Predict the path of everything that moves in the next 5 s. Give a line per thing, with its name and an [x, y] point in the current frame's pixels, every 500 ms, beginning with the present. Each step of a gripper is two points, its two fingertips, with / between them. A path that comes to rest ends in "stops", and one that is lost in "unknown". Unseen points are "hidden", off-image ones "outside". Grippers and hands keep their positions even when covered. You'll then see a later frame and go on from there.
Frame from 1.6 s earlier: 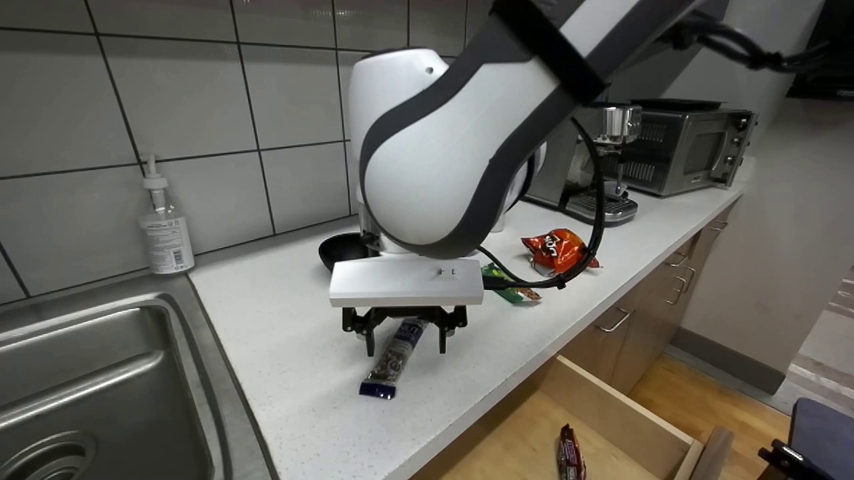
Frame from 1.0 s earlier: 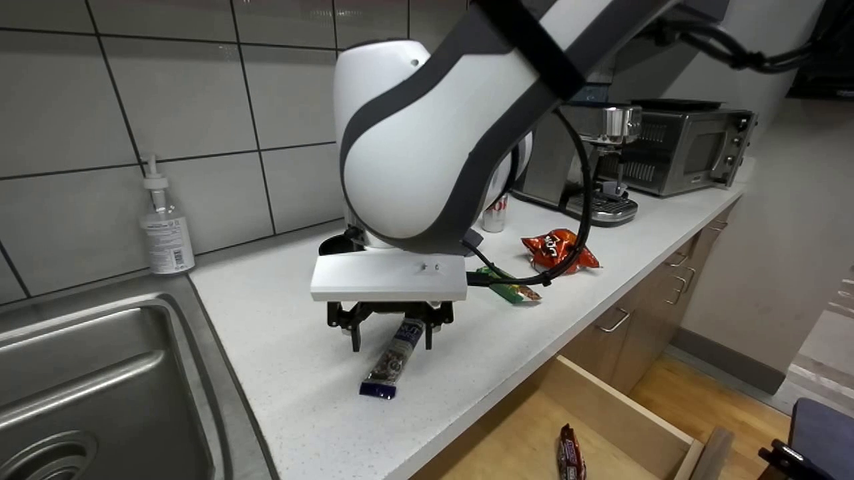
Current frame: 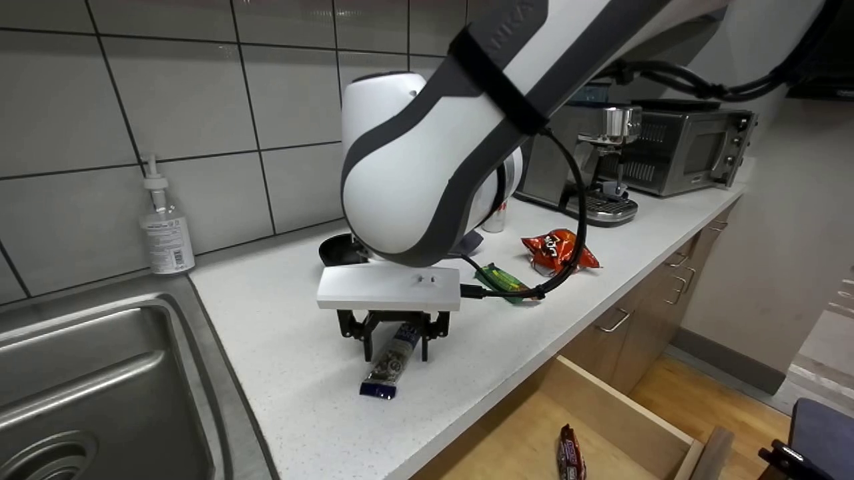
blue and clear wrapped nut bar: [394, 356] [398, 354] [403, 353] [416, 356] [436, 363] [470, 373] [522, 408] [557, 442] [553, 460] [535, 472] [531, 475]
gripper: [423, 353]/[371, 355] [410, 357]/[390, 358] [414, 352]/[394, 352] [422, 350]/[402, 349] [442, 359]/[421, 357] [475, 365]/[453, 363] [529, 398]/[505, 396] [569, 437]/[543, 434] [584, 450]/[558, 446] [608, 450]/[545, 442] [614, 425]/[540, 417]

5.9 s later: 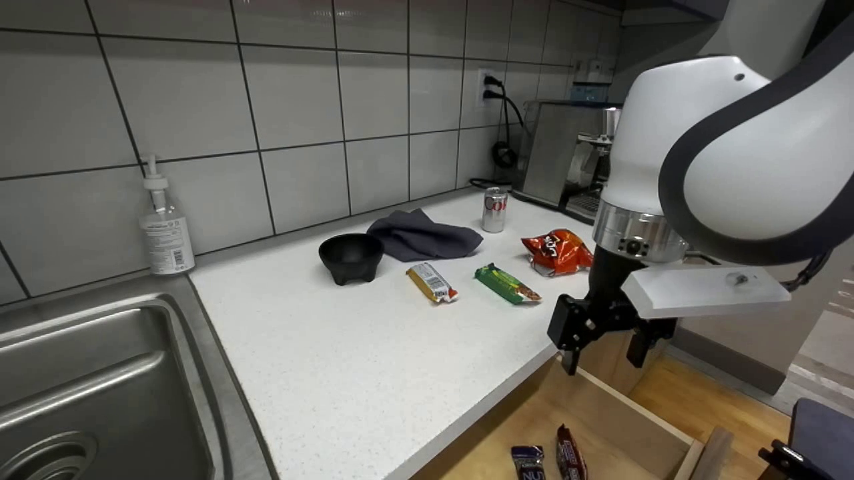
green granola bar: [507, 284] [507, 284] [507, 284] [507, 284] [507, 284] [507, 284] [507, 284] [507, 284] [507, 284] [509, 280] [525, 289]
gripper: [629, 362]/[571, 371] [637, 332]/[592, 347] [621, 305]/[582, 322] [593, 294]/[556, 310] [566, 291]/[529, 305] [549, 286]/[511, 296] [539, 282]/[502, 291] [527, 288]/[508, 293] [525, 289]/[509, 293] [525, 282]/[509, 286] [539, 284]/[523, 289]

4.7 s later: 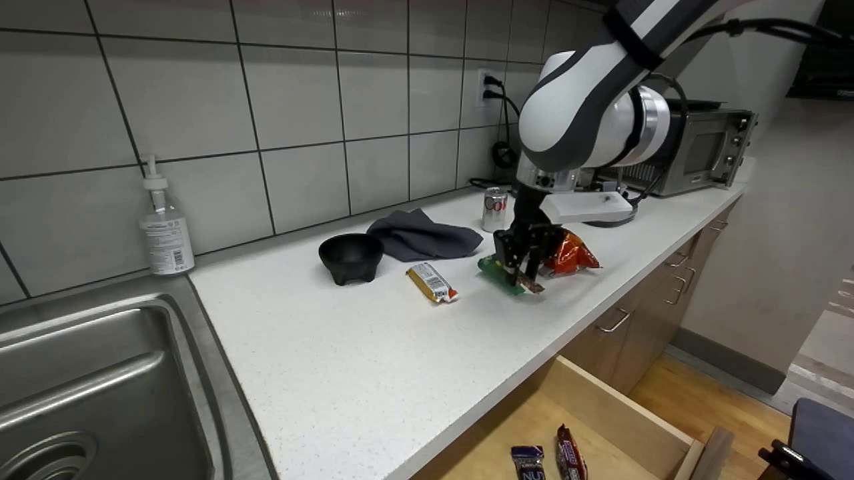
green granola bar: [510, 276] [539, 300] [567, 323] [601, 362] [612, 380] [598, 434] [598, 465] stops
gripper: [529, 280]/[512, 284] [555, 293]/[538, 298] [590, 323]/[574, 331] [626, 360]/[613, 374] [642, 382]/[631, 399] [642, 385]/[631, 403] [648, 366]/[624, 404] [624, 338]/[598, 373] [578, 308]/[551, 338] [548, 303]/[520, 331] [548, 304]/[520, 331]

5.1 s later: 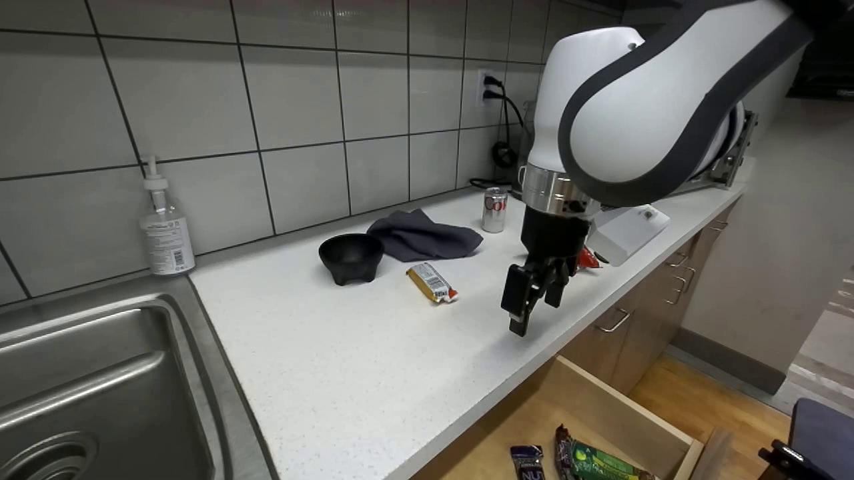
gripper: [549, 304]/[520, 332] [545, 292]/[516, 317] [530, 282]/[500, 305] [500, 276]/[468, 298] [470, 272]/[435, 289] [453, 270]/[416, 285] [445, 271]/[408, 285] [439, 275]/[411, 285] [433, 278]/[415, 284] [428, 270]/[411, 276] [436, 271]/[418, 277]

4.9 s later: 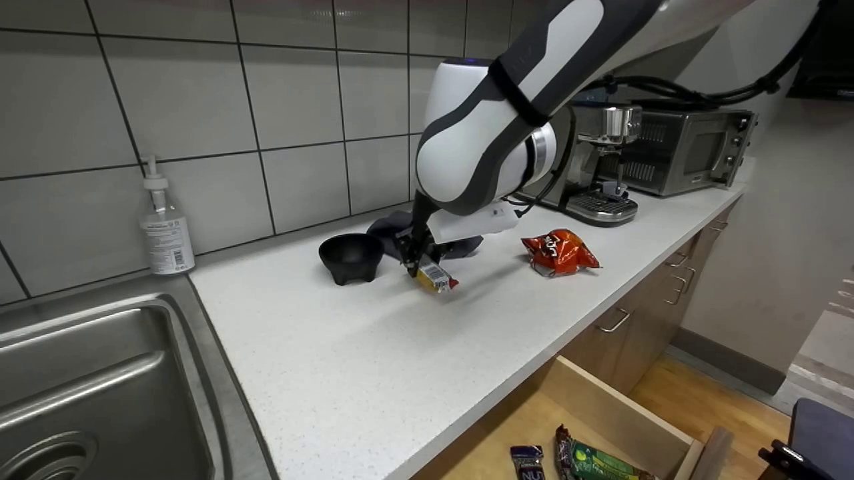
yellow and white snack bar: [431, 275] [454, 289] [482, 307] [510, 326] [538, 344] [569, 370] [600, 390] [618, 411] [587, 464] stops
gripper: [431, 268]/[413, 274] [454, 282]/[436, 289] [486, 293]/[469, 302] [514, 306]/[495, 316] [532, 328]/[512, 340] [556, 354]/[537, 368] [583, 370]/[566, 387] [600, 387]/[582, 407] [612, 376]/[574, 415] [609, 373]/[569, 409] [609, 374]/[569, 410]

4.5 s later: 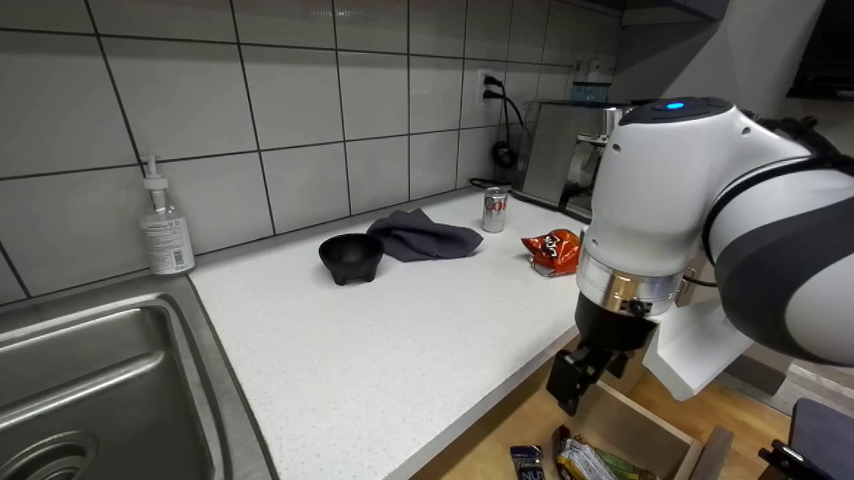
gripper: [609, 373]/[569, 409] [610, 374]/[569, 411] [620, 393]/[579, 429] [643, 422]/[611, 470] [671, 445]/outside [690, 471]/outside outside outside outside outside outside

